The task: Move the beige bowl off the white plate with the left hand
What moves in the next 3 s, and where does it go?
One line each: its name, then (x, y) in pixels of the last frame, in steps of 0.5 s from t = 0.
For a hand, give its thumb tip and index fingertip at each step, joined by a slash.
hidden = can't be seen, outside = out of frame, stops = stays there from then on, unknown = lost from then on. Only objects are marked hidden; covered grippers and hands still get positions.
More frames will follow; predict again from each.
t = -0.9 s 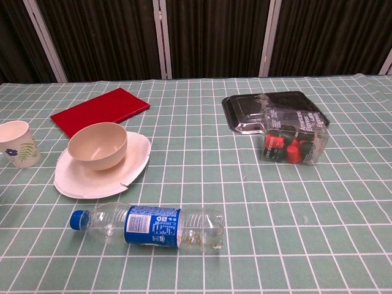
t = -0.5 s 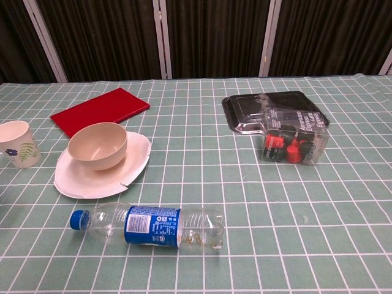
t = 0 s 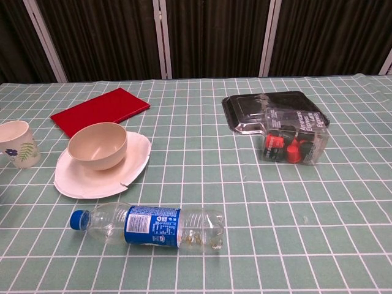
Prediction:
beige bowl: (98, 146) (98, 146) (102, 141) (90, 137) (59, 178) (22, 238) (5, 244)
left robot hand: outside (62, 165)/(70, 146) (80, 163)/(83, 152) (69, 163)/(69, 156) (38, 194)/(37, 188) outside outside

